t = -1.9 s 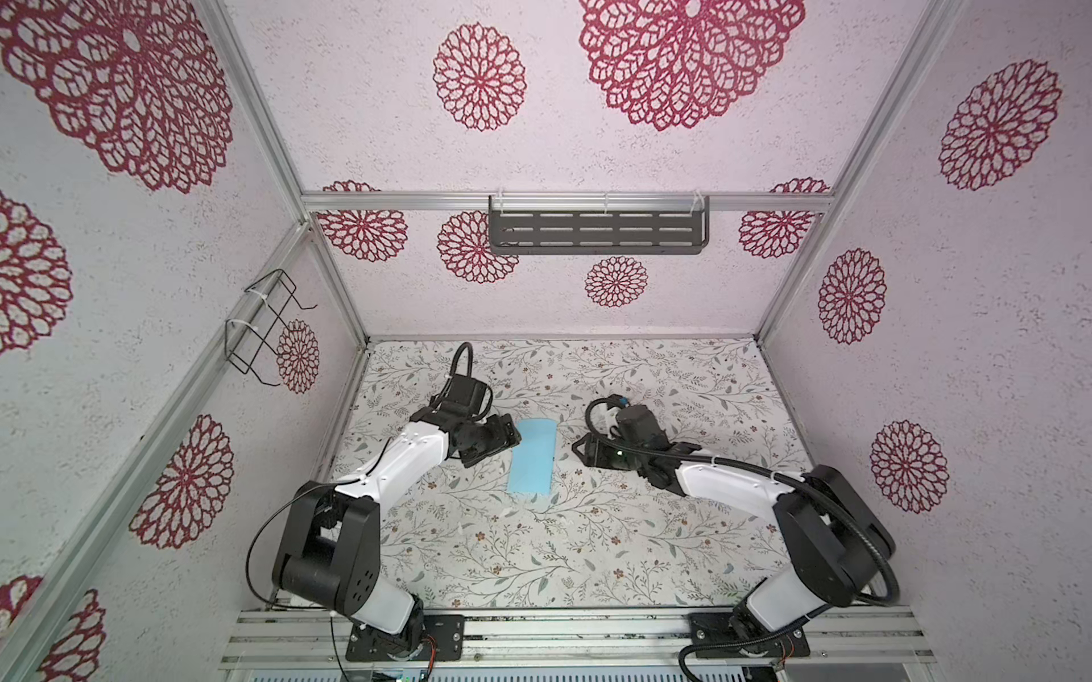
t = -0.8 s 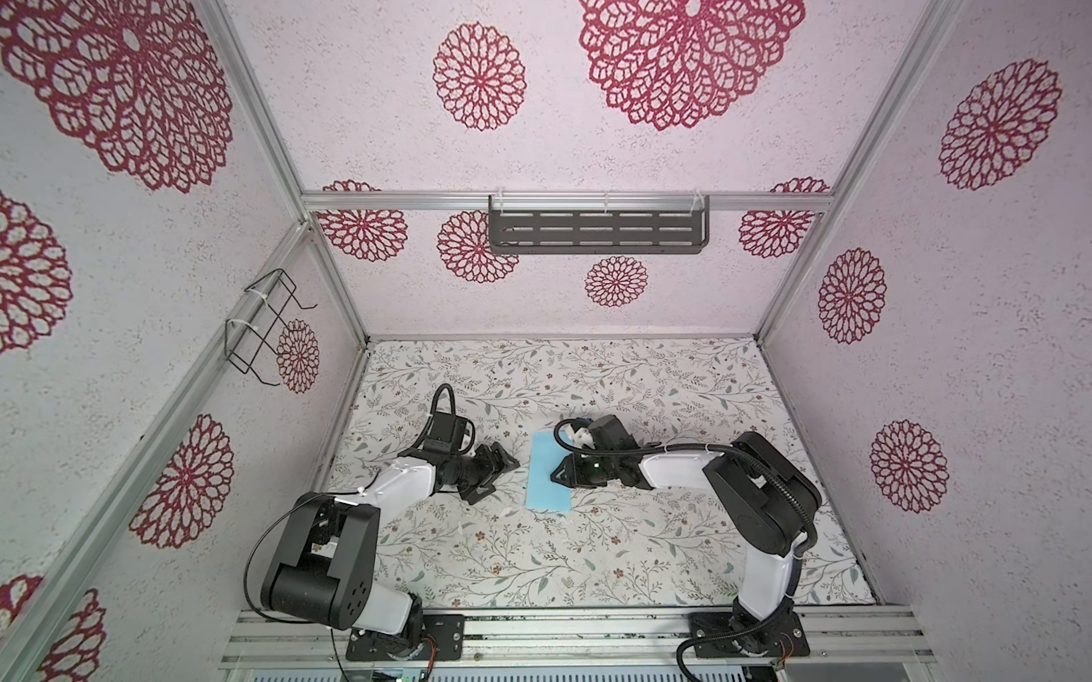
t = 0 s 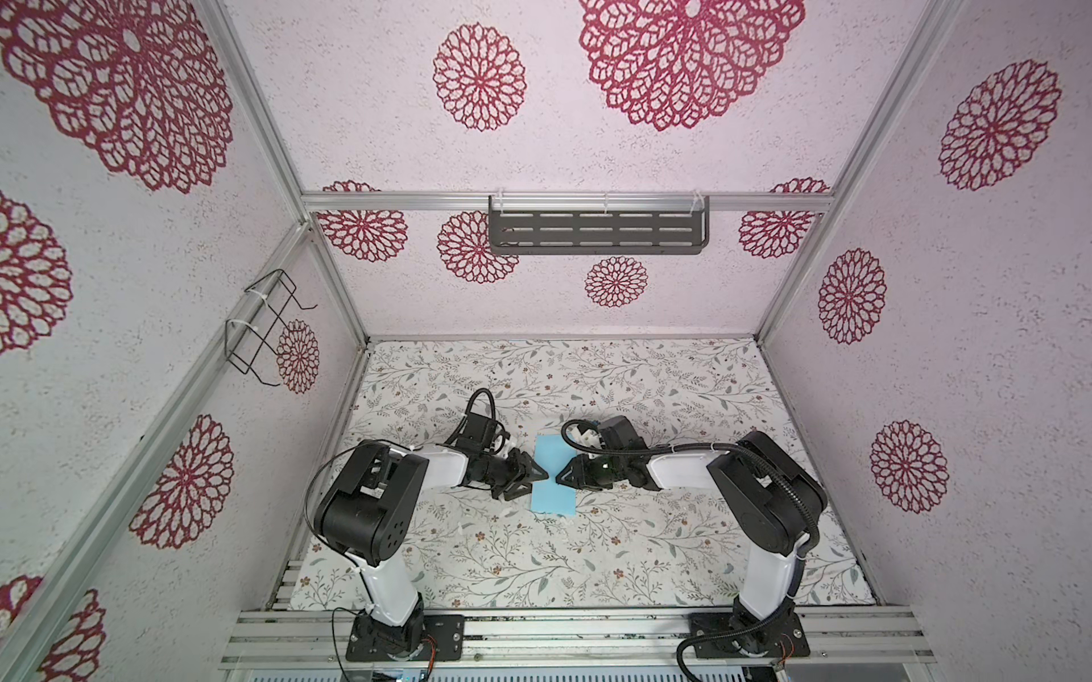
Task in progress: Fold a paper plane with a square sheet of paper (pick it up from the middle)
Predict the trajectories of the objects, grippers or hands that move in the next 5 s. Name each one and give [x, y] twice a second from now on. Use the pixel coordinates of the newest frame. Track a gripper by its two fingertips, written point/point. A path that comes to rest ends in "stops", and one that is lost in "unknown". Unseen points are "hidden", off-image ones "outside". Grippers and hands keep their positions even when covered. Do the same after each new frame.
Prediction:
robot's left gripper: [535, 489]/[547, 477] [541, 486]/[548, 479] [543, 483]/[543, 483] [542, 478]/[542, 478] [542, 478]/[542, 477] [539, 481]/[542, 476] [530, 459]/[538, 451] [543, 466]/[547, 463] [539, 474]/[540, 474] stops
robot's right gripper: [557, 480]/[566, 481] [556, 480]/[566, 481] [559, 473]/[576, 468] [551, 498]/[566, 478] [547, 506]/[555, 490] [549, 495]/[551, 493] [550, 504]/[550, 503] [544, 511]/[544, 510] [546, 505]/[546, 505] [551, 500]/[552, 499] [554, 500]/[555, 499]

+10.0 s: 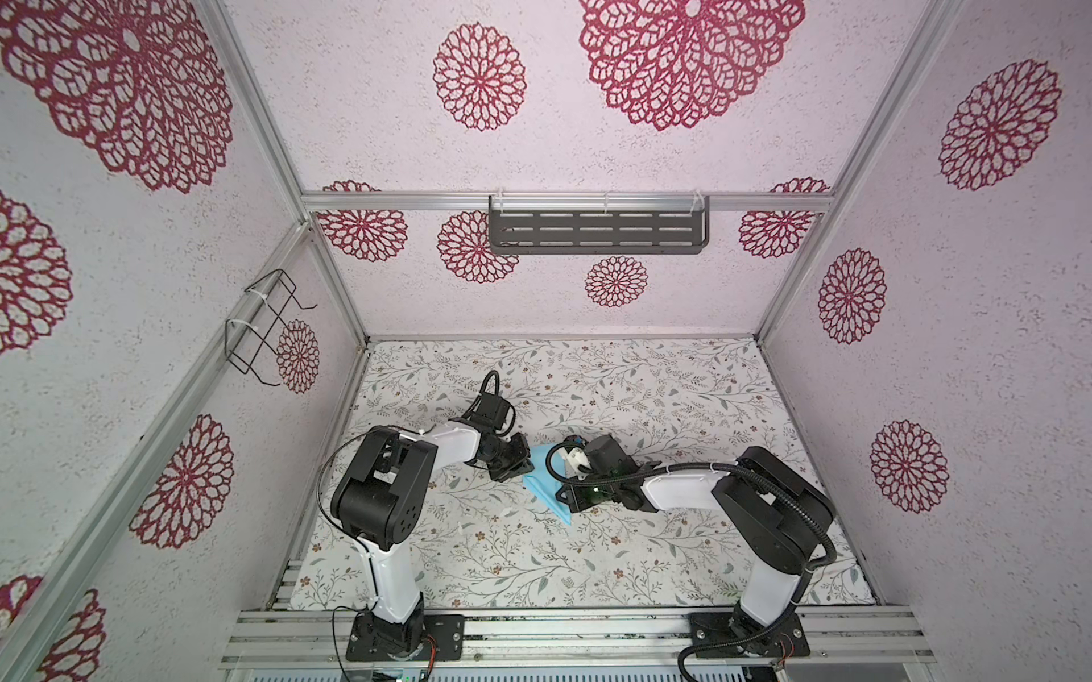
robot's left gripper: [532, 469]/[533, 468] [533, 469]/[534, 468] [539, 462]/[543, 459] [542, 491]/[543, 490] [539, 493]/[540, 492] [539, 493]/[539, 492] [539, 492]/[539, 492] [535, 458]/[540, 454] [532, 466]/[534, 465] stops

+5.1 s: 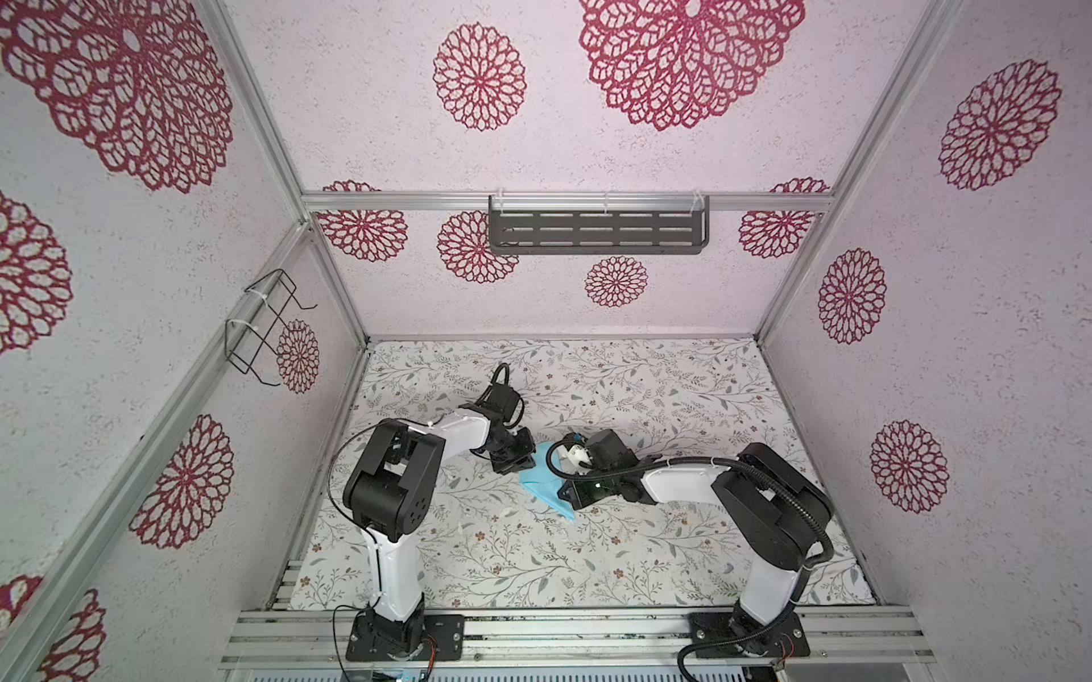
robot's left gripper: [533, 465]/[535, 464] [545, 479]/[550, 475] [548, 491]/[550, 490] [546, 493]/[547, 492] [548, 492]/[548, 491] [547, 492]/[548, 491] [546, 493]/[547, 493] [542, 488]/[546, 486] [539, 487]/[540, 486] [534, 487]/[535, 487] [526, 484]/[526, 483]

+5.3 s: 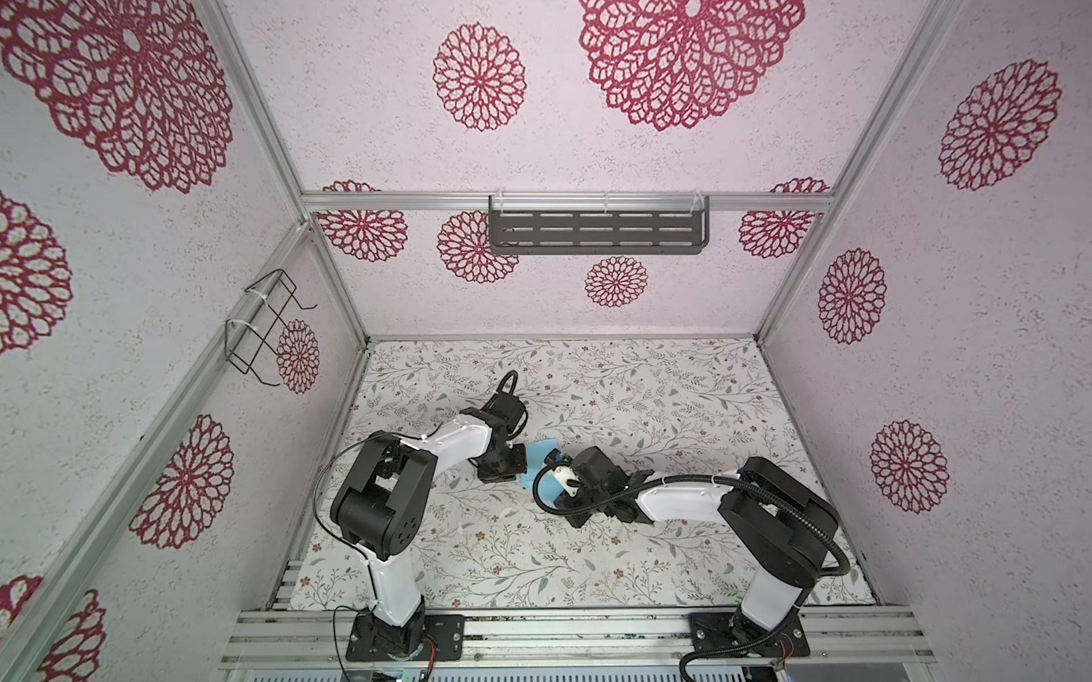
robot's left gripper: [513, 478]/[514, 478] [533, 471]/[533, 471] [531, 485]/[531, 485] [530, 486]/[530, 486] [530, 486]/[530, 486] [531, 485]/[533, 484] [522, 477]/[538, 468] [521, 489]/[538, 477] [524, 491]/[540, 480] [525, 492]/[541, 482] [535, 488]/[548, 481]
robot's right gripper: [556, 506]/[558, 504] [556, 506]/[558, 504] [555, 507]/[558, 504] [562, 513]/[565, 510] [569, 519]/[571, 517] [585, 517]/[589, 514] [571, 488]/[583, 483] [561, 486]/[573, 480] stops

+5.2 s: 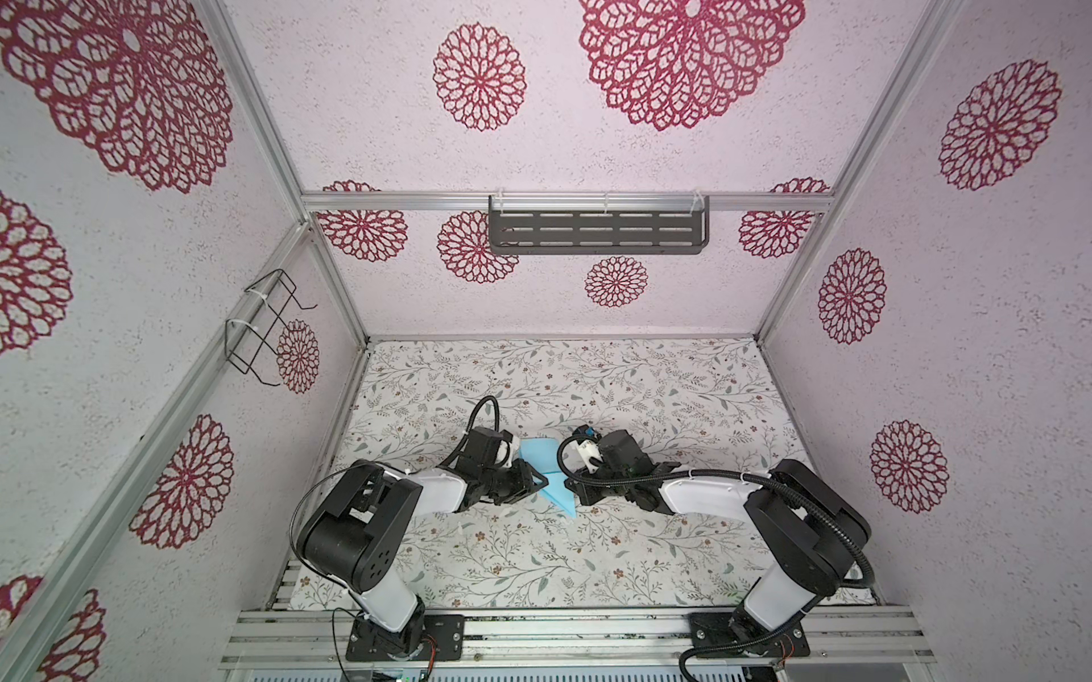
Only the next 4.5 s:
light blue paper sheet: [546, 472] [542, 466] [538, 460] [535, 460] [533, 460] [531, 462] [528, 464] [526, 464] [520, 471] [517, 476]
robot's left gripper: [539, 487]/[547, 483] [545, 480]/[546, 479] [539, 471]/[540, 471] [537, 472]/[538, 471] [536, 473]/[541, 469] [527, 473]/[537, 463] [529, 473]/[536, 466] [533, 472]/[535, 469] [515, 468]/[525, 456] [498, 484]/[504, 477]
robot's right gripper: [565, 484]/[568, 483] [567, 481]/[576, 477] [565, 480]/[581, 467] [546, 491]/[554, 479] [546, 489]/[552, 480] [547, 483]/[549, 480] [546, 489]/[549, 485] [541, 487]/[545, 480] [543, 487]/[544, 486] [542, 492]/[543, 491]

